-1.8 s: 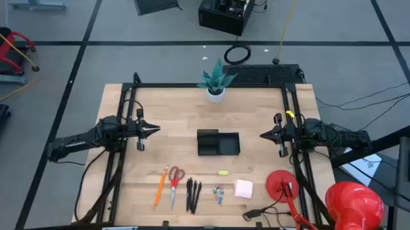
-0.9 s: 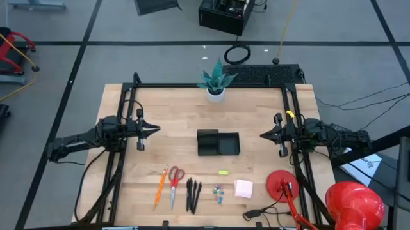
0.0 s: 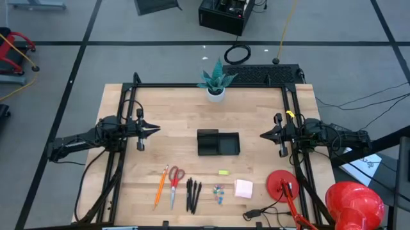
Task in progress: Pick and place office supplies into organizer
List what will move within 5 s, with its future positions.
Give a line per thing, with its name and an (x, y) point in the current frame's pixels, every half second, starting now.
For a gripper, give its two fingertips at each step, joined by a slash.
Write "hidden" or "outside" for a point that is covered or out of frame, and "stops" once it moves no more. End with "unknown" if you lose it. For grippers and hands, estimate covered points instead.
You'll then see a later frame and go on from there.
robot's left gripper: (160, 127)/(160, 129) (160, 127)/(160, 129) (160, 127)/(160, 129) (160, 127)/(160, 129) (159, 126)/(160, 128) (158, 124)/(158, 126) (156, 123)/(156, 125) (156, 121)/(156, 123) (151, 118)/(151, 120) stops
robot's right gripper: (260, 136)/(260, 136) (260, 136)/(260, 136) (260, 136)/(260, 136) (260, 136)/(260, 136) (260, 136)/(260, 136) (260, 136)/(260, 136) (258, 144)/(257, 141) (246, 162)/(245, 158) (241, 180)/(241, 177) (241, 186)/(241, 177) (242, 191)/(243, 174)

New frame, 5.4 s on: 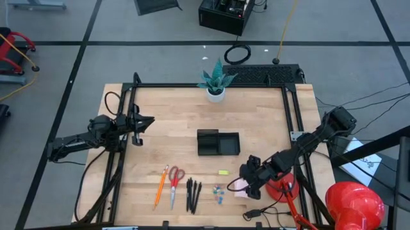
pink sticky note pad: (243, 188) (243, 188) (242, 188) (242, 188) (243, 187) (241, 183) (239, 178) (236, 161) (232, 146) stops
robot's right gripper: (243, 190)/(244, 174) (243, 189)/(244, 174) (242, 188)/(243, 176) (243, 185)/(243, 180) (242, 180)/(242, 179) (240, 178)/(240, 178) (238, 172)/(238, 172) (235, 156)/(235, 156) (230, 137)/(230, 137) (228, 136)/(228, 136) (228, 140)/(228, 140)

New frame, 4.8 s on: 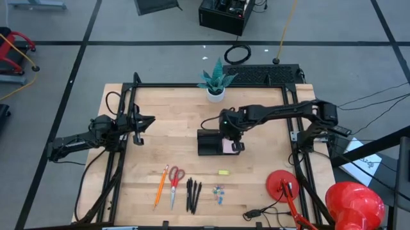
robot's left gripper: (155, 117)/(155, 119) (155, 117)/(155, 119) (155, 117)/(156, 119) (156, 118)/(156, 120) (156, 118)/(156, 120) (156, 118)/(156, 120) (163, 125)/(163, 128) (194, 145)/(194, 148) (214, 155)/(214, 157) (223, 169)/(223, 171) (225, 165)/(224, 175)
robot's right gripper: (228, 140)/(228, 140) (227, 140)/(227, 139) (229, 136)/(228, 132) (226, 148)/(226, 148) (233, 175)/(233, 175) (233, 164)/(233, 164) (240, 156)/(240, 156) (242, 148)/(242, 148) (246, 139)/(246, 139) (248, 135)/(248, 135) (249, 135)/(249, 133)

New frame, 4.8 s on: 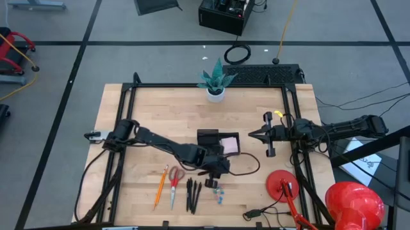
yellow-green eraser: hidden hidden hidden hidden hidden hidden hidden (228, 169) (213, 147) (209, 150) (209, 149)
robot's left gripper: (225, 165)/(224, 172) (226, 166)/(224, 177) (225, 166)/(223, 177) (223, 166)/(222, 177) (222, 170)/(222, 176) (223, 173)/(223, 175) (227, 173)/(227, 176) (226, 164)/(225, 167) (210, 146)/(210, 149) stops

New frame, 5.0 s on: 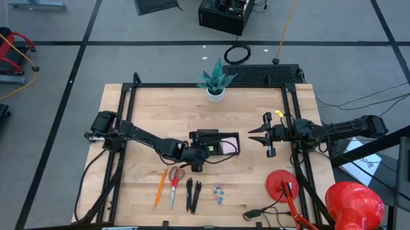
robot's left gripper: (207, 147)/(207, 150) (207, 149)/(207, 152) (208, 148)/(208, 154) (213, 147)/(212, 154) (197, 163)/(197, 165) (190, 168)/(190, 168) (174, 155)/(174, 155) (174, 155)/(174, 155) (174, 145)/(174, 145) (173, 151)/(173, 151) (173, 151)/(173, 152)
robot's right gripper: (248, 137)/(248, 133) (248, 137)/(248, 133) (248, 137)/(248, 133) (248, 137)/(248, 133) (248, 137)/(248, 133) (247, 138)/(247, 134) (247, 139)/(246, 135) (247, 141)/(247, 136) (249, 145)/(248, 141) (249, 148)/(249, 146) (246, 153)/(246, 153)

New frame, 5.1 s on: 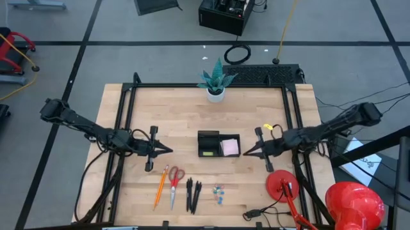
robot's right gripper: (243, 156)/(243, 156) (229, 185)/(229, 184) (223, 199)/(220, 194) (218, 194)/(213, 188) (225, 190)/(221, 184) (224, 187)/(220, 181) (223, 189)/(220, 183) (224, 190)/(221, 184) (227, 188)/(224, 182) (227, 186)/(224, 181) (227, 183)/(226, 182)

